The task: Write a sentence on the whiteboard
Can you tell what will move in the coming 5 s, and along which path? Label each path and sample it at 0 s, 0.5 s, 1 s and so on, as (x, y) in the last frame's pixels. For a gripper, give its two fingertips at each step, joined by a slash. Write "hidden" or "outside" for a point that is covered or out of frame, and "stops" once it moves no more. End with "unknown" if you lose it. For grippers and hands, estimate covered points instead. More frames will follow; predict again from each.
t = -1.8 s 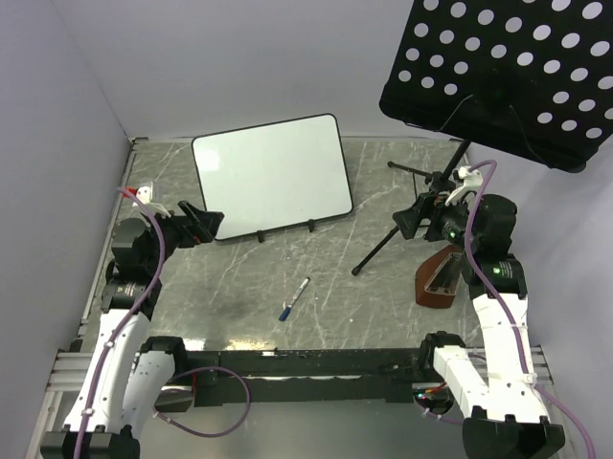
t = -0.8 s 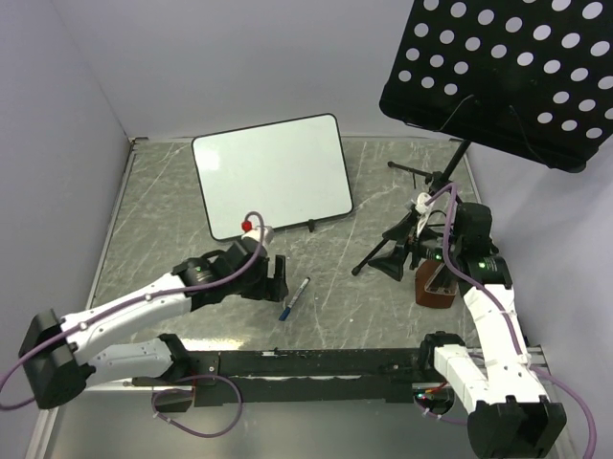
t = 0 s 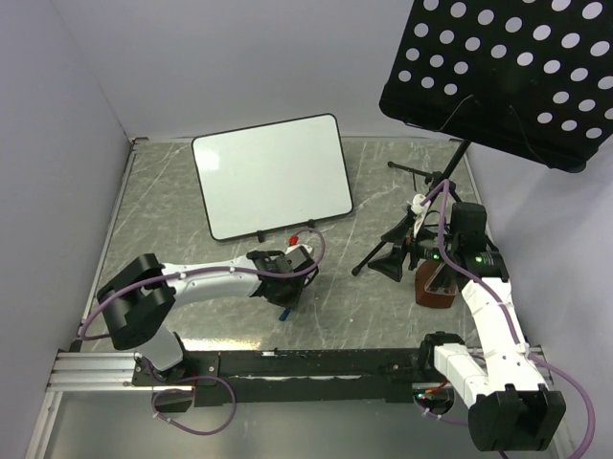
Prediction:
white marker pen: (297, 296) (297, 296) (298, 296) (300, 288) (301, 284) (301, 281) (303, 277) (309, 274) (316, 274) (319, 272) (324, 272)
robot's left gripper: (284, 302)/(293, 305) (287, 302)/(294, 305) (293, 303)/(293, 304) (298, 291)/(299, 292) (295, 293)/(295, 294) (297, 289)/(297, 289) (297, 287)/(298, 287) (304, 283)/(304, 283) (310, 286)/(310, 287) (314, 283)/(315, 284) (316, 284)/(316, 284)
robot's right gripper: (368, 262)/(381, 237) (368, 262)/(381, 237) (368, 262)/(381, 237) (369, 263)/(381, 238) (369, 263)/(381, 238) (369, 263)/(381, 238) (367, 264)/(378, 239) (346, 275)/(349, 250) (332, 274)/(333, 257) (324, 280)/(325, 271) (323, 276)/(323, 275)

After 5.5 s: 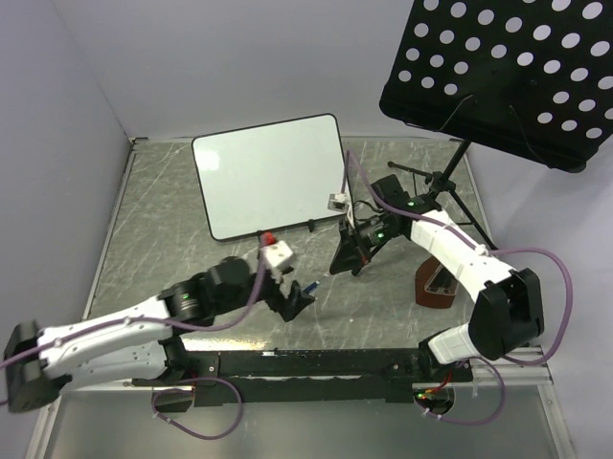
white marker pen: (331, 273) (336, 276) (337, 276) (339, 275) (342, 273) (345, 271) (345, 271) (345, 274) (344, 276) stops
blue marker cap: (311, 287) (314, 291) (315, 293) (310, 296) (293, 301) (279, 307) (288, 309) stops
robot's left gripper: (292, 268)/(314, 296) (297, 274)/(312, 298) (312, 288)/(318, 302) (314, 294)/(314, 294) (286, 299)/(287, 299) (277, 303)/(279, 302) (262, 297)/(286, 293) (290, 252)/(308, 276) (332, 272)/(338, 295) (340, 284)/(341, 285) (343, 284)/(343, 285)
robot's right gripper: (330, 271)/(330, 269) (335, 274)/(334, 272) (335, 277)/(335, 275) (335, 275)/(335, 273) (350, 269)/(350, 267) (351, 268)/(351, 265) (351, 268)/(350, 266) (347, 272)/(347, 270) (345, 276)/(345, 274) stops

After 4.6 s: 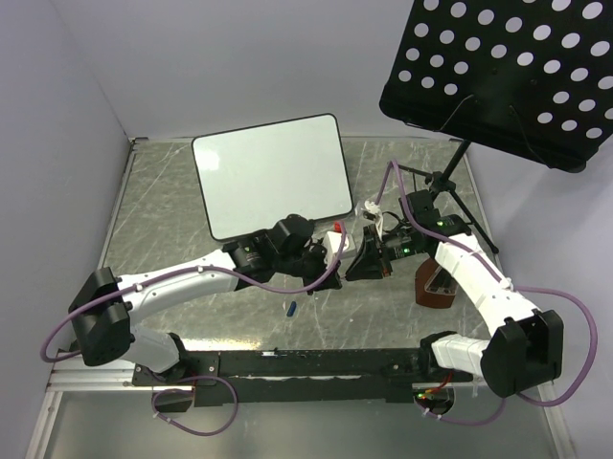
robot's left gripper: (340, 284)/(341, 285) (343, 283)/(343, 284) (342, 283)/(342, 284) (342, 283)/(343, 285) (281, 240)/(302, 261) (182, 212)/(205, 202) (182, 199)/(198, 190) (196, 195)/(206, 191) (214, 182)/(217, 181) (219, 182)/(219, 182) (218, 176)/(218, 176)

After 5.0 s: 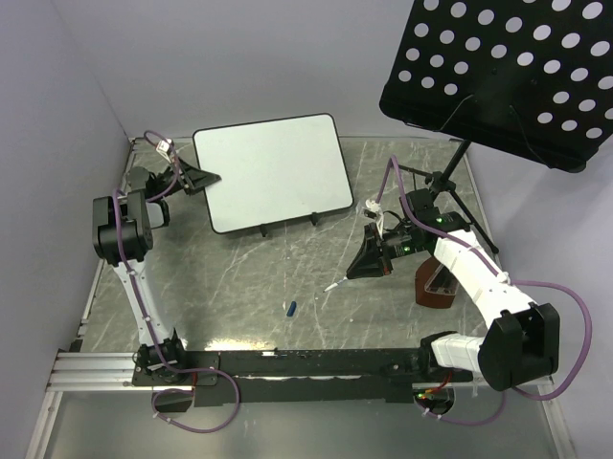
black-framed whiteboard: (273, 172) (266, 166) (267, 154) (282, 187) (280, 198) (279, 204) stops
white marker pen: (345, 278) (345, 278) (345, 278) (345, 275) (328, 253) (310, 231) stops
robot's left gripper: (219, 176)/(219, 176) (215, 167)/(215, 167) (217, 159)/(217, 159) (230, 184)/(230, 185) (234, 206)/(234, 206) (234, 213)/(234, 213) (232, 219)/(233, 219) stops
robot's right gripper: (347, 274)/(347, 273) (347, 274)/(347, 273) (347, 275)/(347, 273) (348, 271)/(348, 269) (333, 262)/(333, 260) (304, 222)/(304, 220) (310, 222)/(310, 220) (310, 226)/(310, 223) (308, 227)/(308, 224) stops

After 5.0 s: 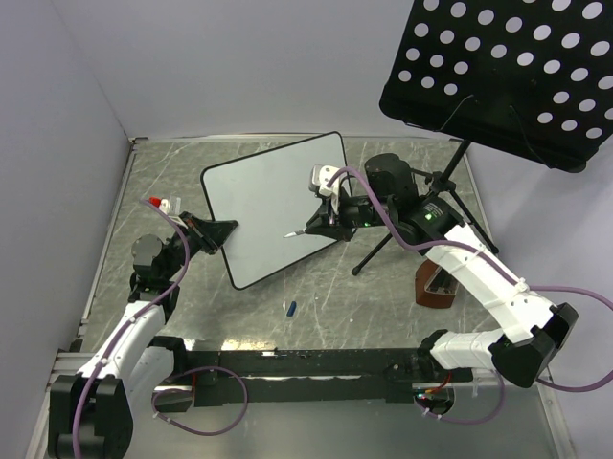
white marker pen: (307, 229) (304, 227) (296, 225) (291, 222) (290, 233) (283, 239) (277, 243) (274, 244) (272, 243) (270, 242) (262, 238)
robot's right gripper: (305, 229)/(306, 226) (302, 223)/(302, 220) (293, 228)/(293, 225) (286, 218)/(286, 216) (287, 233)/(287, 230) (280, 239)/(280, 236) (274, 245)/(274, 242) (270, 242)/(270, 239) (268, 243)/(268, 240) (267, 243)/(267, 241) (257, 239)/(257, 236)

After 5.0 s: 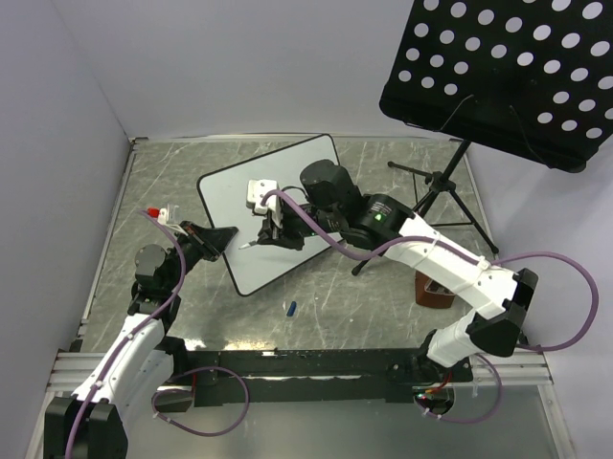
white marker pen: (262, 240) (253, 221) (251, 208) (251, 196) (252, 190) (251, 190) (250, 191) (251, 194) (253, 200) (256, 206) (258, 210)
robot's right gripper: (258, 240)/(258, 237) (246, 224)/(247, 221) (250, 193)/(251, 190) (248, 190)/(250, 188) (248, 187)/(250, 185) (247, 187)/(248, 185) (246, 189)/(247, 187) (245, 189)/(247, 187) (245, 193)/(247, 192) (252, 204)/(253, 202) (253, 208)/(255, 207)

